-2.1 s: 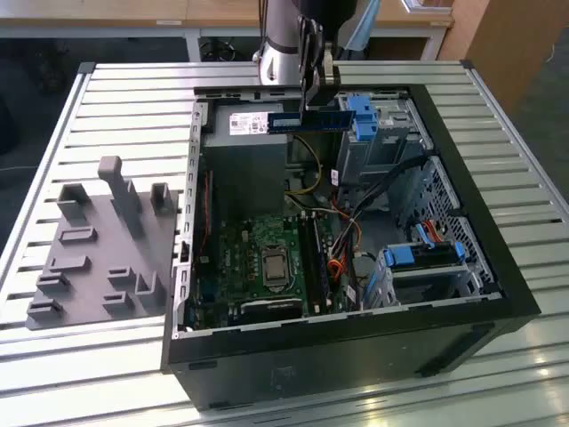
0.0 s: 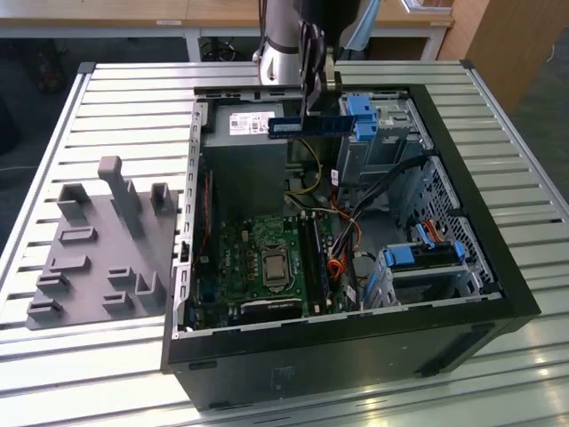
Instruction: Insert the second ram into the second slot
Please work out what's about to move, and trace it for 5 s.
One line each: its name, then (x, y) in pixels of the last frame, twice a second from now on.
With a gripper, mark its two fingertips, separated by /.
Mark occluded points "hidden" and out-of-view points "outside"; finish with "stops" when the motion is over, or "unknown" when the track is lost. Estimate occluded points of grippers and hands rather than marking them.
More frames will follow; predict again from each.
blue RAM stick: (311, 127) (312, 129) (312, 130) (313, 132) (313, 133) (313, 134) (314, 134) (314, 134) (314, 135) (314, 140) (316, 145)
black two-finger gripper: (312, 129)/(312, 125) (312, 130)/(312, 126) (312, 132)/(312, 128) (313, 134)/(313, 129) (313, 135)/(313, 131) (313, 135)/(313, 131) (314, 136)/(314, 132) (314, 136)/(314, 132) (314, 137)/(314, 133) (314, 141)/(314, 137) (315, 147)/(315, 143)

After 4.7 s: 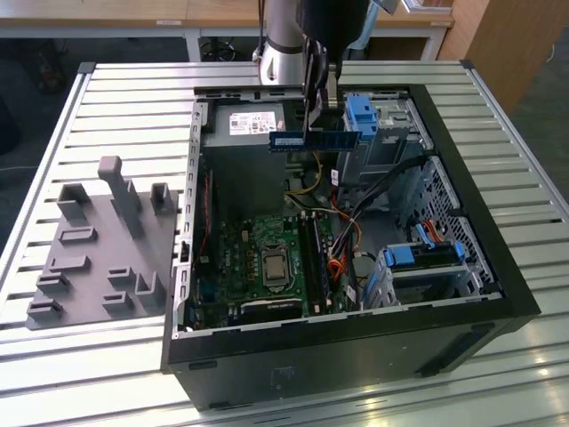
blue RAM stick: (315, 141) (316, 148) (318, 154) (318, 160) (319, 162) stops
black two-finger gripper: (315, 143)/(315, 139) (316, 150)/(316, 145) (317, 156)/(317, 152) (317, 162)/(317, 157) (318, 164)/(318, 160) stops

